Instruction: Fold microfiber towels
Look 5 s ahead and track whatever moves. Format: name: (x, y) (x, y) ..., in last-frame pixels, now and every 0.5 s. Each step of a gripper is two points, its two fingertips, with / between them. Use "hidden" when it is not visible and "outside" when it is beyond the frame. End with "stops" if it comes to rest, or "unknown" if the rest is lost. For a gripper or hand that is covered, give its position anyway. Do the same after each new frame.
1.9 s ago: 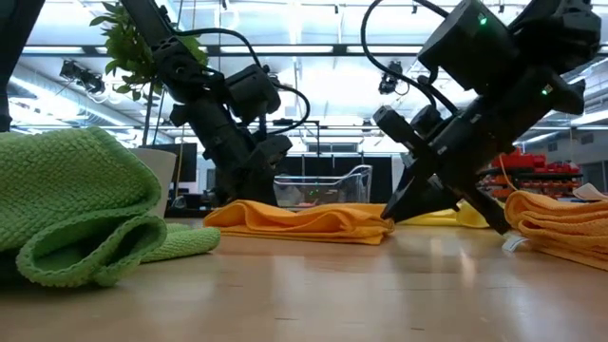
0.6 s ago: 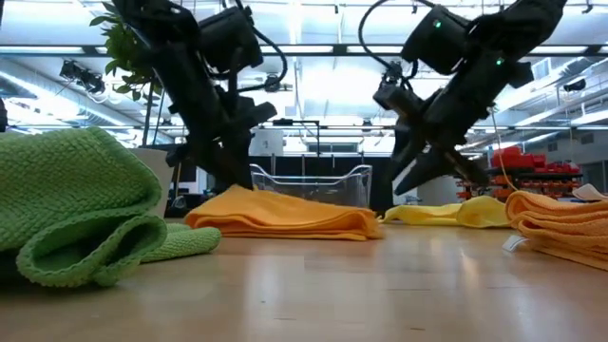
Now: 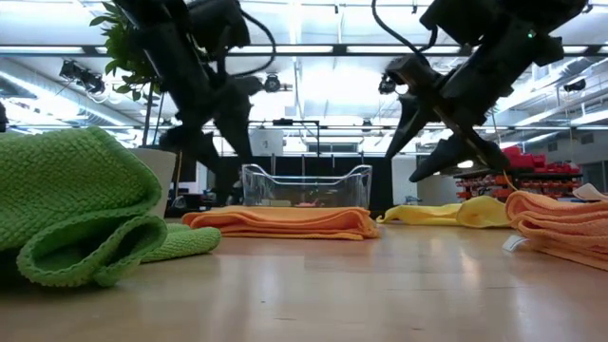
folded orange towel: (281, 222) (281, 222) (280, 222) (270, 220) (293, 207) (425, 93) (565, 108) (582, 143) (574, 155) (571, 158) (566, 180)
robot's left gripper: (226, 176)/(251, 163) (204, 188)/(230, 169) (203, 227)/(230, 205) (214, 241)/(241, 218) (230, 221)/(233, 218) (332, 88)/(333, 86) (527, 92)/(529, 90) (567, 138)/(570, 136) (543, 153)/(548, 149) (540, 154)/(547, 149) (544, 215)/(574, 197)
robot's right gripper: (387, 159)/(411, 181) (364, 167)/(388, 191) (338, 210)/(363, 234) (316, 221)/(337, 240) (322, 208)/(323, 209) (430, 91)/(431, 92) outside outside outside outside outside

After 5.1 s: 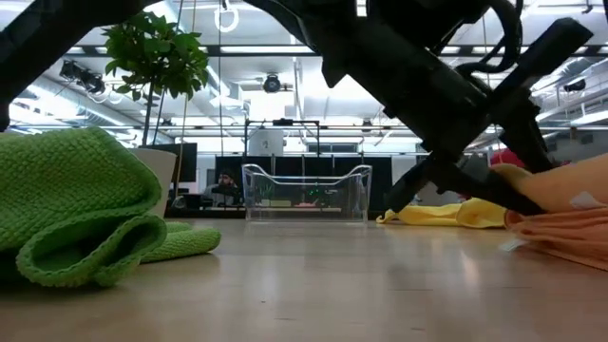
robot's left gripper: (542, 216)/(571, 198) (522, 219)/(556, 193) (524, 223)/(567, 189) (530, 226)/(579, 189) (530, 226)/(579, 189) (530, 226)/(579, 189) (530, 226)/(579, 189) (536, 223)/(584, 180) (497, 210)/(541, 160) (558, 124)/outside outside

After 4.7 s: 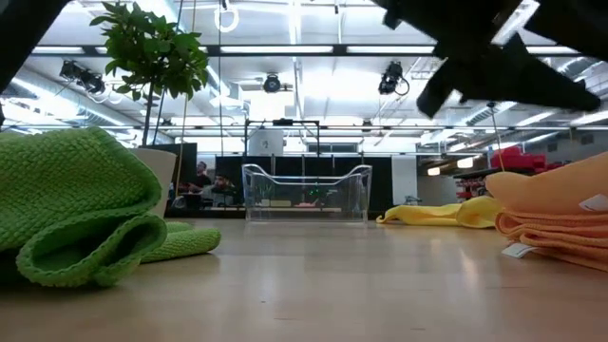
folded orange towel: (561, 190) (559, 192) (560, 193) (561, 194) (559, 194) (556, 195) (553, 198) stops
robot's left gripper: (599, 106)/outside outside outside outside outside outside (481, 190)/(482, 190) (283, 99)/(283, 98) (223, 130)/(223, 129) (194, 208)/(193, 208) (214, 201)/(212, 200)
robot's right gripper: outside outside outside outside outside outside outside outside (490, 140)/(490, 140) (476, 194)/(486, 194) (467, 213)/(475, 210)

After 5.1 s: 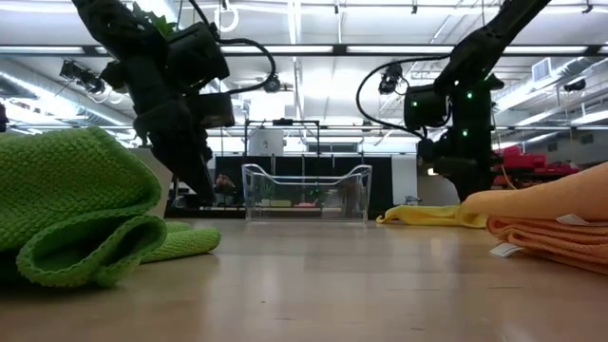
yellow towel: (456, 214) (449, 191) (445, 195) (444, 195) (444, 195) (444, 193) (438, 200) (435, 203) (434, 205) stops
robot's left gripper: (213, 201)/(212, 200) (239, 157)/(239, 152) (293, 142)/(298, 135) (323, 209)/(319, 219) (324, 232)/(310, 239) (309, 249)/(308, 250) (301, 256)/(300, 256) stops
robot's right gripper: (469, 214)/(476, 211) (455, 147)/(455, 147) (467, 137)/(467, 138) (458, 138)/(458, 138) (457, 139)/(457, 139) (458, 129)/(461, 136) (526, 160)/(520, 164) (511, 188)/(523, 192) (495, 209)/(510, 214) (509, 224)/(525, 228) (525, 234)/(527, 234)

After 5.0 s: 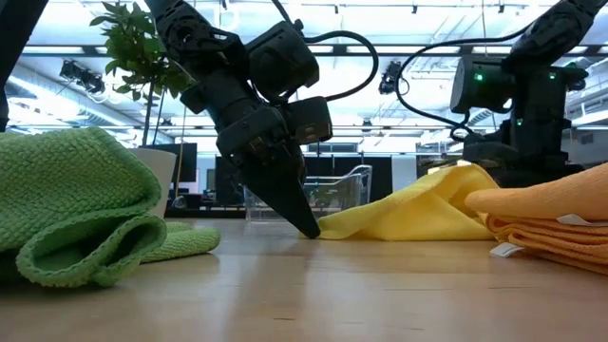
yellow towel: (431, 209) (426, 208) (374, 161) (322, 114) (287, 179) (288, 152) (294, 161) (299, 187) (305, 213) (312, 225) (313, 226)
robot's left gripper: (298, 259)/(298, 259) (303, 247)/(303, 246) (279, 10)/(279, 9) outside (145, 88)/(144, 87) (210, 61)/(210, 61) outside (151, 134)/(150, 133) (177, 103)/(175, 88) (187, 157)/(186, 152) (208, 213)/(215, 209)
robot's right gripper: (525, 234)/(527, 234) (484, 173)/(484, 173) (430, 29)/(430, 29) outside (447, 92)/(447, 92) (408, 82)/(408, 82) outside (492, 179)/(492, 180) (468, 137)/(469, 140) (441, 100)/(452, 115) (431, 121)/(440, 132)

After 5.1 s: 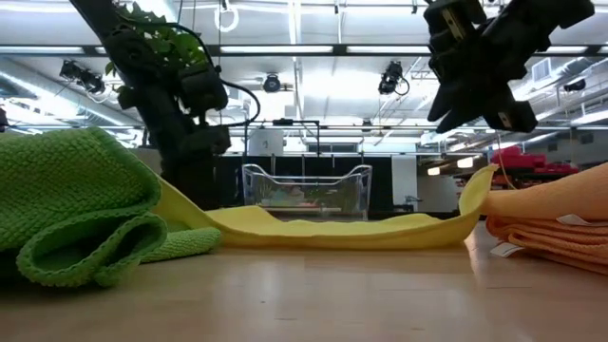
yellow towel: (313, 226) (313, 226) (309, 219) (306, 223) (313, 226) (294, 222) (290, 221) (286, 221) (261, 223) stops
green towel: (85, 209) (85, 209) (85, 209) (85, 209) (85, 209) (85, 209) (85, 209) (35, 212) (43, 236) stops
robot's left gripper: (209, 214)/(217, 209) (206, 222)/(206, 222) (221, 167)/(222, 167) (244, 144)/(253, 138) (177, 229)/(177, 229) (208, 191)/(208, 191) (173, 189)/(173, 189) outside (19, 105)/(17, 103) (164, 161)/(139, 154) (172, 205)/(125, 207)
robot's right gripper: (431, 123)/(439, 133) (420, 129)/(426, 138) (416, 168)/(421, 172) (401, 193)/(403, 194) (424, 229)/(424, 229) (414, 181)/(414, 181) (378, 160)/(378, 160) (377, 221)/(377, 221) (317, 179)/(317, 179) (380, 149)/(380, 150) (443, 186)/(426, 186)

